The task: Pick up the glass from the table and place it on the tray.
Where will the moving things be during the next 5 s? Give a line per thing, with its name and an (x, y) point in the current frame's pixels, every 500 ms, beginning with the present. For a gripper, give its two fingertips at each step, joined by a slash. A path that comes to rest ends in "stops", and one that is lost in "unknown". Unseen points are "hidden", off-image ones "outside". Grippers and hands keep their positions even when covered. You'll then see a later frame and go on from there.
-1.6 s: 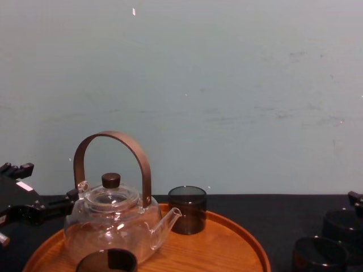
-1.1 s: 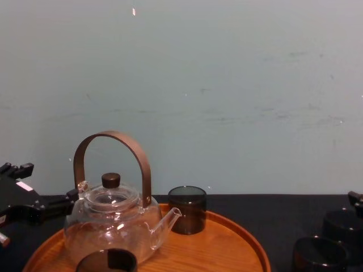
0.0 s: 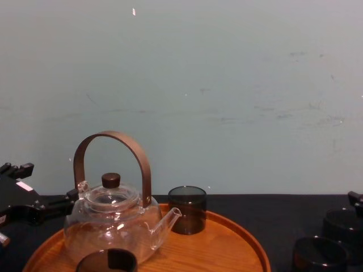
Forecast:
right gripper: (351, 198)/(362, 179) (340, 214)/(362, 192) (329, 230)/(361, 205) (318, 245)/(360, 218) (324, 264)/(362, 235) outside (316, 265)/(354, 241) (308, 264)/(344, 240) (300, 269)/(337, 244) (294, 271)/(331, 246) (293, 271)/(329, 247)

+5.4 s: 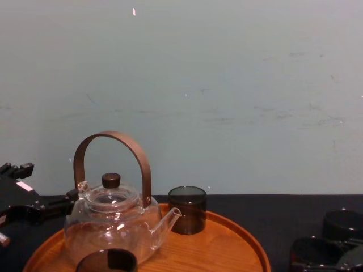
smoky brown glass cup: (317, 263) (314, 258) (281, 243) (234, 238) (196, 248) (191, 264) (187, 266) (184, 269) stops
right gripper: (293, 270)/(328, 248) (291, 262)/(324, 240) (259, 245)/(293, 220) (211, 241)/(244, 212) (172, 257)/(209, 224) (166, 271)/(202, 246) (162, 271)/(199, 253) (158, 271)/(195, 259) (159, 271)/(196, 260) (160, 271)/(200, 258) (183, 266)/(221, 249)

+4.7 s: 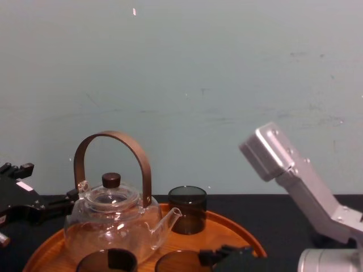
right gripper: (161, 271)/(201, 258) (197, 262)/(235, 243) (233, 251)/(270, 229) (268, 241)/(304, 214) (331, 240)/(362, 215) (357, 228)/(362, 207) outside outside (348, 213)/(362, 198) (334, 215)/(362, 202) (327, 221)/(359, 208)

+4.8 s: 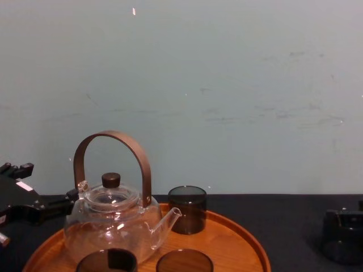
smoky brown glass cup: (345, 237) (345, 237) (345, 237) (344, 237) (343, 236) (343, 235) (319, 227) (289, 216) (257, 217) (242, 218) (236, 223)
right gripper: (327, 219)/(360, 206) (326, 224)/(358, 212) (324, 229)/(356, 217) (322, 235)/(355, 222) (322, 233)/(353, 221) (321, 232)/(352, 220) (298, 225)/(329, 211) (269, 216)/(299, 199) (237, 218)/(268, 200) (222, 219)/(251, 202) (216, 224)/(245, 207)

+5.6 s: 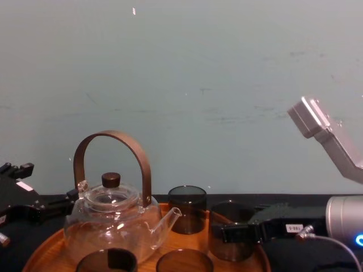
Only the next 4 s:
smoky brown glass cup: (232, 231) (232, 233) (231, 240) stops
right gripper: (212, 232)/(240, 214) (212, 232)/(241, 214) (214, 230)/(244, 211) (225, 215)/(255, 197) (256, 198)/(286, 181) (299, 200)/(330, 183) (322, 206)/(352, 190) (329, 211)/(358, 195) (335, 215)/(362, 198)

